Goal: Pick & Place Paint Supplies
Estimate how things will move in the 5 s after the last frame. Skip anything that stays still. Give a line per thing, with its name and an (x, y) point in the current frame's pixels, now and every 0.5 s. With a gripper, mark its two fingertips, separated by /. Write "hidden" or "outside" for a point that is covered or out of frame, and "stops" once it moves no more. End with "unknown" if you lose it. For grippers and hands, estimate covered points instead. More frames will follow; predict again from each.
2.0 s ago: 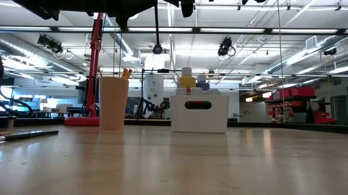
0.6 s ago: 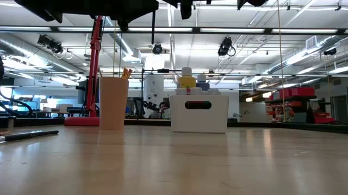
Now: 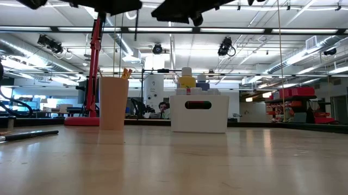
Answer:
black-handled paintbrush: (137, 14) (116, 44) (109, 61) (116, 92) (118, 99) stops
robot's left gripper: (143, 6)/(144, 5) (122, 36)/(122, 35) (111, 57)/(112, 57) (111, 57)/(112, 56) (112, 29)/(111, 26) (129, 20)/(129, 17) (118, 39)/(119, 36) (36, 97)/(43, 97) (15, 133)/(33, 129) (37, 126)/(47, 123) (30, 122)/(41, 121)
robot's right gripper: (152, 12)/(157, 16) (156, 25)/(160, 30) (152, 17)/(156, 24) (151, 13)/(154, 21) (150, 12)/(152, 21) (146, 21)/(149, 29) (149, 27)/(151, 34) (151, 29)/(151, 33) stops

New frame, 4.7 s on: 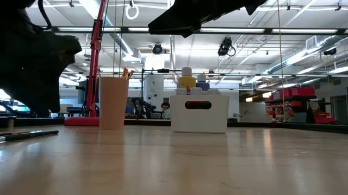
black-handled paintbrush: (10, 134) (9, 134) (16, 126) (56, 89) (90, 60) (100, 70) (109, 80) (116, 91) (116, 98) stops
robot's left gripper: (46, 117)/(56, 113) (28, 129)/(39, 128) (19, 137)/(23, 137) (63, 110)/(63, 110) (118, 20)/(118, 20) (128, 8)/(128, 8) (126, 40)/(126, 40) (124, 65)/(125, 65) (127, 63)/(132, 65) (145, 43)/(150, 41) (91, 66)/(98, 61)
robot's right gripper: (150, 28)/(150, 31) (150, 27)/(150, 31) (149, 26)/(149, 30) (149, 26)/(149, 30) (149, 24)/(149, 29) (149, 21)/(149, 27) (149, 22)/(149, 29) (149, 22)/(149, 28) (149, 22)/(149, 28) (151, 26)/(151, 32) (155, 33)/(154, 38)

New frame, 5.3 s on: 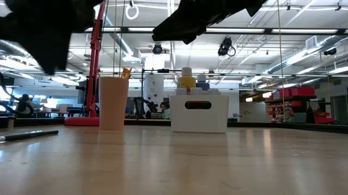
black-handled paintbrush: (23, 136) (23, 136) (23, 136) (30, 136) (61, 120) (109, 93) (141, 88) (156, 87) (165, 81) (178, 68) (198, 40)
robot's left gripper: (56, 74)/(66, 69) outside outside outside outside (76, 98)/(76, 98) (105, 99)/(105, 99) (114, 96)/(114, 96) (130, 88)/(130, 88) (136, 85)/(135, 85) (142, 70)/(141, 74)
robot's right gripper: (155, 33)/(154, 38) (155, 33)/(154, 38) (155, 33)/(154, 38) (155, 33)/(153, 38) (155, 33)/(153, 38) (152, 44)/(147, 49) (153, 81)/(151, 79) (146, 70)/(146, 72) (159, 88)/(159, 90) (157, 86)/(157, 86) (181, 82)/(181, 82)

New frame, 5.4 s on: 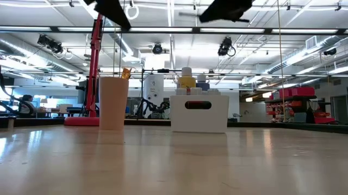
black-handled paintbrush: (215, 17) hidden hidden hidden hidden (164, 1) (146, 10) (124, 22) (106, 41) (110, 83) (115, 97)
robot's left gripper: (130, 30)/(131, 32) outside outside outside outside outside (150, 26)/(150, 26) (118, 18)/(118, 18) (104, 26)/(104, 26) (107, 62)/(108, 62) (115, 63)/(117, 61)
robot's right gripper: (201, 25)/(201, 25) outside outside outside outside outside/(162, 2) (168, 36)/(169, 41) (173, 53)/(175, 55) (173, 52)/(175, 55) (172, 49)/(174, 52) (171, 48)/(174, 51)

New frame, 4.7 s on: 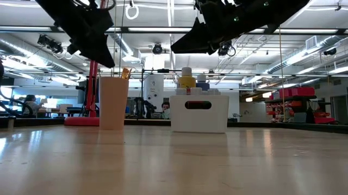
robot's left gripper: (112, 66)/(114, 65) (120, 38)/(122, 36) (106, 8)/(106, 7) (93, 17)/(92, 16) (86, 22)/(85, 22) (88, 33)/(87, 33) (87, 34)/(86, 34) (86, 46)/(85, 46) stops
robot's right gripper: (172, 49)/(174, 51) (176, 35)/(178, 39) (222, 3)/(222, 3) (253, 20)/(252, 20) (274, 19)/(274, 19) (277, 37)/(277, 37) (281, 43)/(280, 43) (280, 46)/(280, 46) stops

